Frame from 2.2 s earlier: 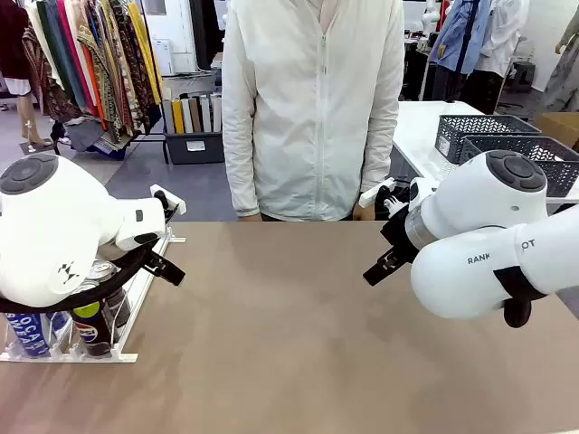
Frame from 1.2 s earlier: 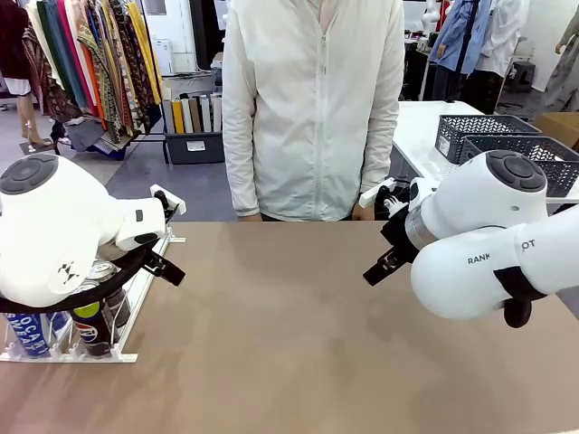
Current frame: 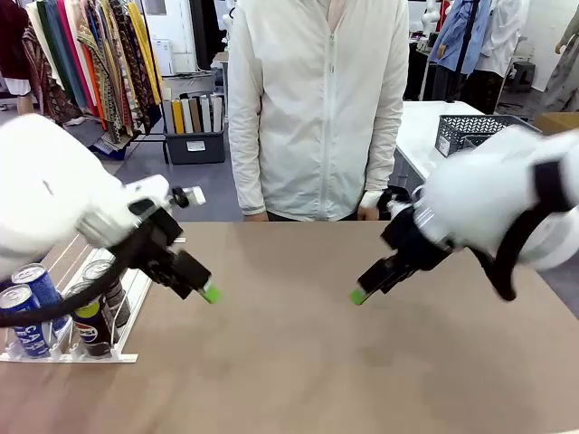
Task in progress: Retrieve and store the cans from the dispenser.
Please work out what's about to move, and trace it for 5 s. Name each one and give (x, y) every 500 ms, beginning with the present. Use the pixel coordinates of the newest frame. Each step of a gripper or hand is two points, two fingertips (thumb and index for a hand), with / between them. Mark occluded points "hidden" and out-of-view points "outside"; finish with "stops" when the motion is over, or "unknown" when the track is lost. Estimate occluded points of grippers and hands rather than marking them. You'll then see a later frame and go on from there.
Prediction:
dark gray plastic basket: (520, 165) (520, 165) (520, 165) (518, 167) (508, 186) (492, 229) (476, 273) stops
hand on the left: (269, 230)/(262, 239) (309, 230)/(303, 239) (417, 195)/(419, 210) (488, 154)/(500, 171) (467, 167)/(478, 180) (437, 187)/(441, 206) (407, 208)/(404, 232) (369, 202)/(365, 217) (295, 217)/(289, 226) outside outside
hand on the right: (360, 222)/(365, 232) (383, 211)/(388, 218) (434, 167)/(431, 178) (466, 133)/(464, 140) (462, 151)/(466, 149) (468, 183)/(474, 181) (474, 215)/(482, 212) (426, 205)/(429, 209) (376, 211)/(380, 220) (367, 225)/(372, 234) (367, 224)/(372, 233)
robot's left gripper: (216, 301)/(190, 293) (81, 187)/(80, 224) outside outside outside outside (68, 271)/(21, 269) (62, 265)/(16, 265) (82, 290)/(33, 287) (104, 298)/(56, 295) (108, 300)/(57, 298)
robot's right gripper: (381, 292)/(354, 302) (489, 248)/(499, 219) outside stops

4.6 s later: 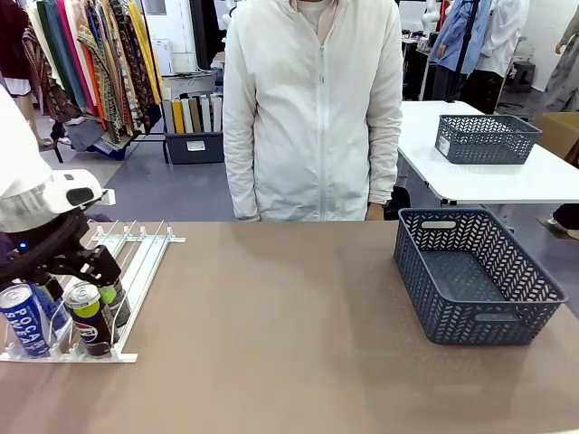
black Pepsi can: (90, 319) (90, 319) (90, 319) (90, 319) (90, 319) (44, 276) (18, 246) (8, 230) (19, 225) (152, 219) (279, 259)
black Pepsi can: (108, 294) (108, 294) (108, 294) (108, 294) (108, 294) (95, 313) (91, 320) stops
hand on the left: outside outside (267, 234)/(261, 242) (273, 232)/(267, 241) stops
robot's left gripper: (109, 299)/(60, 296) (107, 301)/(56, 299) (114, 306)/(64, 303) (111, 307)/(73, 305) (107, 309)/(76, 307) (75, 274)/(39, 273) outside outside outside (165, 196)/(125, 196) (308, 253)/(275, 245)

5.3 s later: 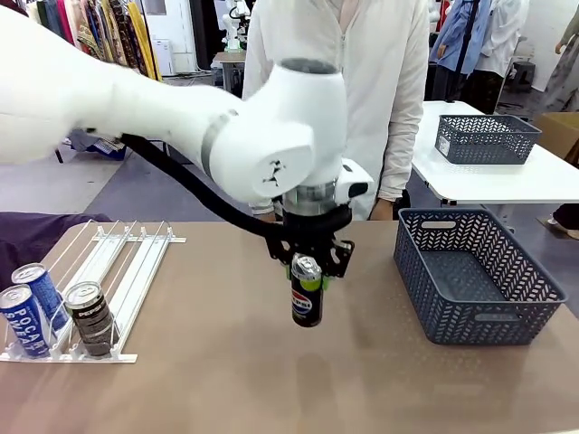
black Pepsi can: (307, 291) (312, 300) (311, 305) (310, 309) (310, 309) (316, 304) (375, 269) (453, 236) (458, 245) stops
hand on the left: (277, 230)/(271, 239) (276, 230)/(270, 239) (283, 226)/(276, 236) (289, 222)/(283, 232) (338, 222)/(326, 236) (336, 265)/(316, 282) (385, 240)/(382, 259) (466, 210)/(472, 222) (429, 209)/(433, 218) (316, 207)/(309, 216) (265, 231)/(258, 240)
hand on the right: (371, 223)/(376, 232) (371, 223)/(376, 232) (370, 223)/(376, 232) (370, 223)/(375, 232) (373, 221)/(379, 229) (376, 218)/(383, 225) (379, 218)/(385, 226) (380, 220)/(385, 228) (378, 222)/(383, 230) (368, 222)/(373, 230) (358, 222)/(363, 231)
robot's left gripper: (325, 286)/(295, 276) (330, 296)/(301, 285) (333, 296)/(292, 281) (317, 248)/(267, 240) (135, 159)/(94, 194) outside outside outside (63, 229)/(10, 249) (73, 232)/(19, 248) (112, 263)/(62, 272)

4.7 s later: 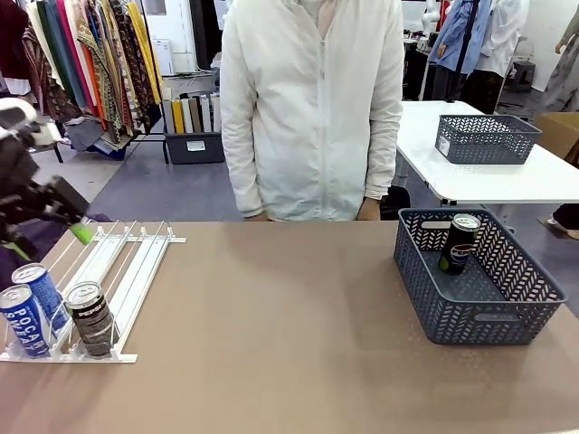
black Pepsi can: (92, 319) (92, 319) (92, 319) (92, 319) (92, 319) (92, 319) (90, 317) (69, 279) (47, 241) (88, 231) (233, 254)
hand on the left: (271, 229)/(263, 238) (261, 232)/(255, 241) (253, 234)/(247, 243) (258, 234)/(251, 243) outside outside outside outside (281, 232)/(275, 241) (278, 232)/(271, 241) outside
hand on the right: (358, 222)/(364, 231) (358, 223)/(363, 232) (360, 223)/(365, 232) (363, 223)/(369, 232) outside outside outside outside (376, 226)/(382, 235) stops
robot's left gripper: (84, 238)/(31, 251) (115, 273)/(66, 281) (114, 296)/(63, 303) (117, 305)/(67, 311) (121, 306)/(71, 311) (111, 311)/(78, 314) (108, 307)/(75, 310) (69, 227)/(29, 231) (53, 212)/(12, 217) (108, 218)/(70, 220) (294, 253)/(262, 247)

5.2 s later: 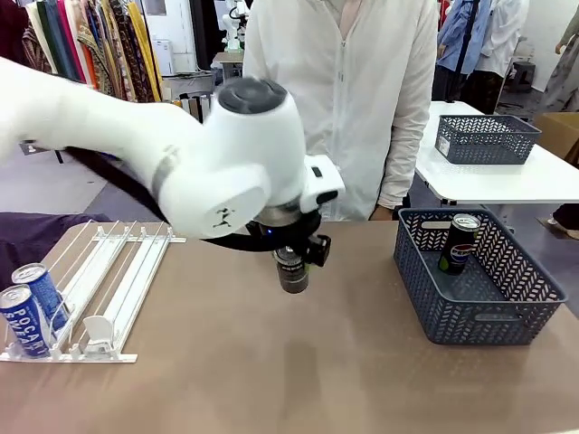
black Pepsi can: (290, 263) (288, 286) (293, 292) (290, 290) (290, 290) (291, 289) (388, 225) (429, 237) stops
hand on the left: outside outside outside outside (313, 215)/(305, 225) (304, 259)/(285, 287) (390, 202)/(390, 224) (442, 213)/(440, 226) (407, 209)/(402, 220) (330, 221)/(325, 231) (253, 233)/(247, 242)
hand on the right: (372, 225)/(377, 234) (373, 225)/(379, 234) (375, 226)/(380, 235) (376, 227)/(382, 236) (379, 226)/(384, 235) (383, 221)/(388, 230) (389, 219)/(395, 228) (399, 215)/(404, 224) (385, 219)/(390, 228) (373, 221)/(379, 230) (362, 222)/(367, 231)
robot's left gripper: (308, 266)/(280, 254) (307, 291)/(283, 277) (309, 293)/(283, 281) (318, 286)/(279, 268) (289, 203)/(240, 195) (109, 163)/(69, 187) outside outside outside outside outside

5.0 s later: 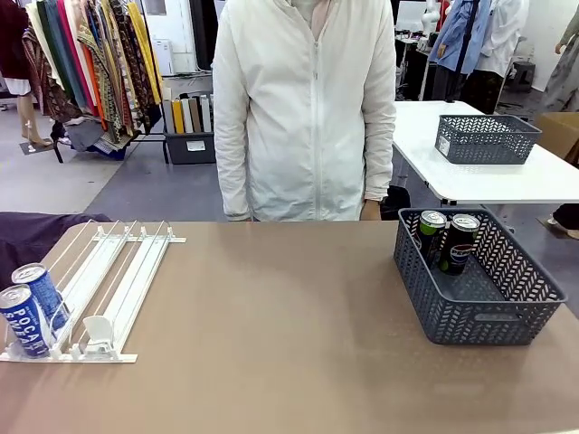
black Pepsi can: (460, 244) (460, 244) (460, 244) (460, 244) (460, 213) (475, 187) (489, 165) (502, 165) stops
black Pepsi can: (428, 240) (428, 240) (428, 240) (428, 240) (433, 214) (462, 184) (488, 159) (499, 159) stops
dark gray plastic basket: (478, 276) (478, 276) (478, 276) (478, 276) (488, 241) (504, 200) (518, 166) (525, 165) stops
blue Pocari Sweat can: (42, 297) (42, 297) (42, 297) (42, 297) (42, 297) (42, 297) (42, 298) (45, 298) (38, 308) (31, 317) (27, 323)
hand on the left: (253, 233)/(247, 242) (281, 222)/(273, 232) (335, 195)/(331, 203) (407, 214)/(404, 241) (421, 208)/(426, 226) (468, 181)/(476, 195) (505, 159)/(517, 171) (501, 151)/(519, 174) (409, 183)/(418, 200) (317, 214)/(316, 226) (261, 233)/(255, 242)
hand on the right: (362, 222)/(367, 231) (369, 218)/(375, 225) (459, 199)/(470, 203) (481, 218)/(499, 222) (467, 184)/(482, 188) (466, 157)/(476, 160) (467, 134)/(469, 138) (474, 127)/(464, 135) (432, 163)/(428, 172) (389, 200)/(391, 208) (364, 222)/(369, 231)
robot's left gripper: outside outside (9, 285)/outside (22, 295)/outside (39, 301)/outside (50, 310)/outside (49, 312)/(3, 315) (45, 314)/(9, 316) (38, 307)/(1, 309) outside outside

